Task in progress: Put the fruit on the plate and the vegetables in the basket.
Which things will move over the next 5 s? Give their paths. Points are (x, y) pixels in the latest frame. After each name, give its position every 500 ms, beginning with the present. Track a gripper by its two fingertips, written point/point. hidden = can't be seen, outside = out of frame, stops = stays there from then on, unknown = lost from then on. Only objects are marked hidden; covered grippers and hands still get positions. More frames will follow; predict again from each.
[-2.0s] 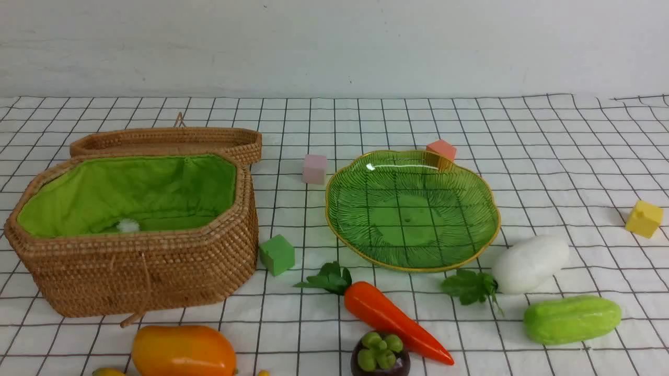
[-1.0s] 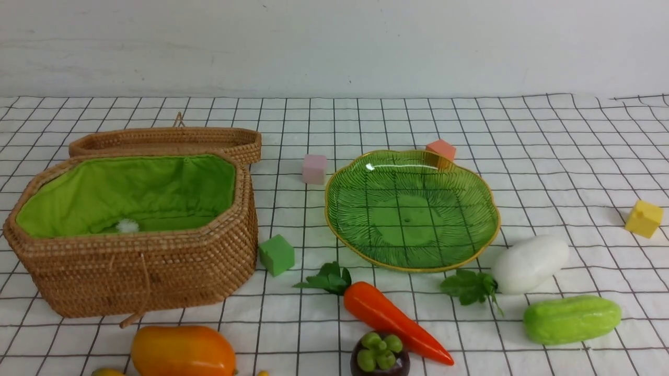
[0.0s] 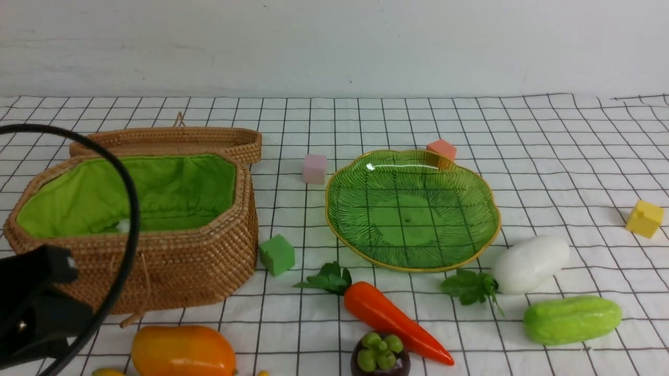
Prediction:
orange mango: (183, 352) (183, 352) (183, 352) (183, 352) (182, 350) (182, 350) (181, 350) (200, 319) (293, 216) (365, 160) (398, 188)
robot's left gripper: (59, 335)/(88, 318) (84, 356)/(155, 318) (117, 360)/(181, 326) (152, 363)/(201, 320) (163, 375)/(207, 332) (164, 374)/(206, 335) (163, 374)/(207, 336) (158, 355)/(203, 315) (274, 288)/(308, 240) (358, 164)/(400, 136) (384, 190)/(427, 183)

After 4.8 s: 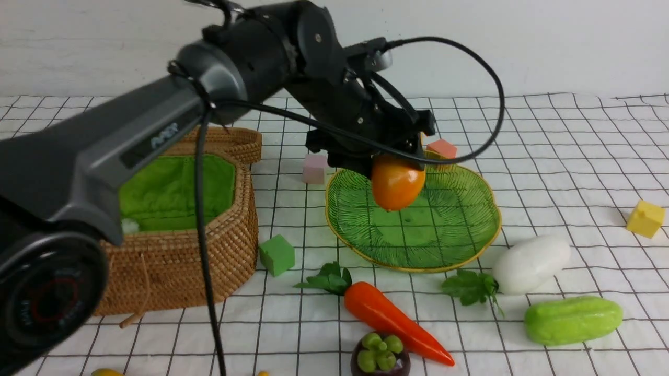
orange mango: (397, 178) (400, 204) (403, 190) (403, 190) (403, 190) (403, 190) (403, 190) hidden hidden (401, 189) (401, 189)
yellow banana: (172, 375) (172, 375) (172, 375) (172, 375) (172, 375) (172, 375) (136, 254) (280, 225) (386, 212) (407, 237) (420, 232)
robot's left gripper: (378, 171)/(422, 166) (378, 200)/(423, 192) (328, 175)/(380, 167) (157, 270)/(204, 287) outside outside (176, 251)/(183, 280) (343, 156)/(360, 176) (413, 207)/(427, 224) (410, 183)/(448, 216) (316, 141)/(364, 176)

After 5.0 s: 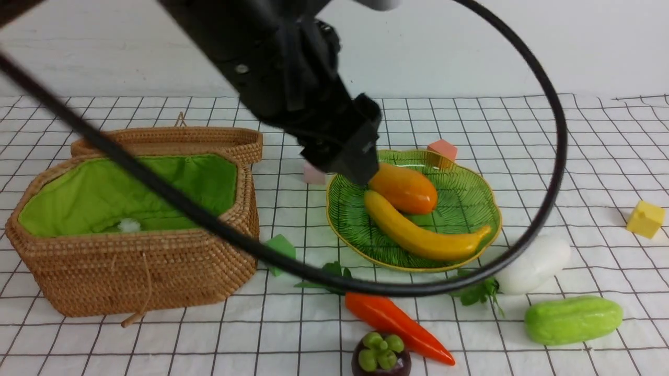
yellow banana: (420, 232) (414, 225) (413, 223) (411, 223) (411, 221) stops
purple mangosteen: (379, 358) (379, 358) (377, 360) hidden hidden hidden (370, 222) stops
robot's left gripper: (316, 141)/(364, 176) (347, 334)/(401, 359) (352, 361)/outside (379, 248)/(426, 266) (375, 242)/(417, 254) (345, 211)/(394, 234) outside outside outside (14, 306)/(14, 306) outside

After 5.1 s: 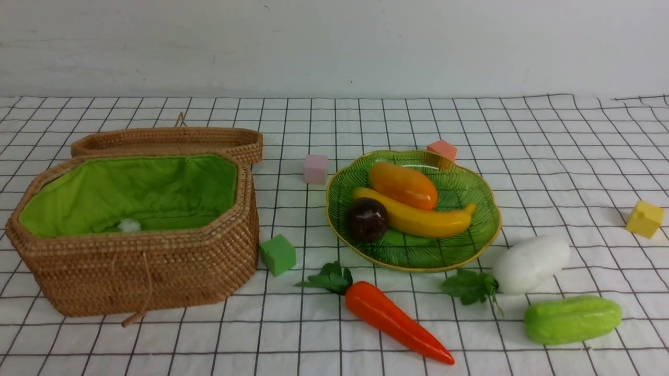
green cucumber: (572, 320) (572, 320) (572, 320) (572, 320) (572, 320) (572, 320) (572, 319) (560, 285) (456, 150) (183, 118) (157, 228)
robot's right gripper: outside outside outside outside outside (624, 276)/outside (566, 288)/(593, 331) (569, 278)/(599, 308) (418, 117)/(454, 123) (168, 116)/(204, 109) (208, 134)/(256, 105)

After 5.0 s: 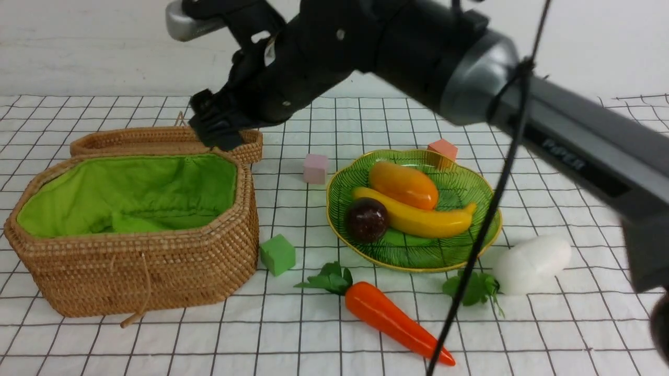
green cucumber: (157, 228) (157, 232) (157, 232) (157, 232) (157, 232) (157, 232) (154, 230) (139, 223) stops
white radish with leaves: (520, 267) (520, 267) (520, 267) (531, 274) (468, 156) (254, 97) (144, 157) (134, 223) (132, 236) stops
orange carrot with leaves: (386, 315) (386, 315) (386, 315) (386, 315) (386, 315) (386, 315) (386, 315) (386, 315) (386, 315) (341, 251) (144, 121)
robot's right gripper: (208, 134)/(256, 105) (394, 210)/(431, 177) (531, 211)/(574, 242) (516, 261)/(552, 292) (499, 108)/(536, 131) (147, 76)/(196, 65) (108, 167)/(151, 144) (267, 155)/(303, 116) (366, 319)/(393, 280) (354, 312)/(369, 291) (89, 75)/(114, 53)

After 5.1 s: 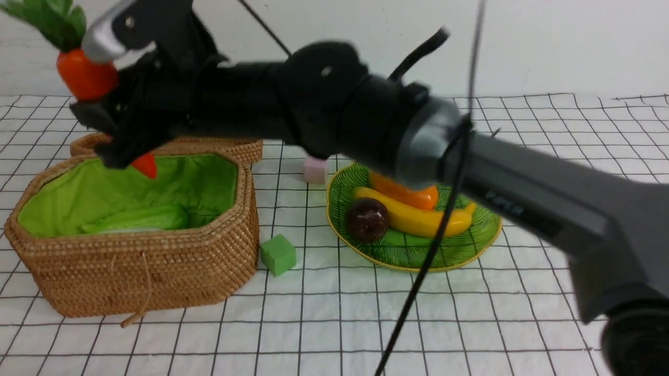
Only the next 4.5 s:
orange carrot with leaves: (97, 92) (136, 178) (152, 212) stops
robot's right gripper: (85, 116)/(109, 93) (91, 146)/(137, 107) (269, 188)/(274, 181) (462, 45)/(462, 45) (501, 33)/(502, 32) outside outside outside stops

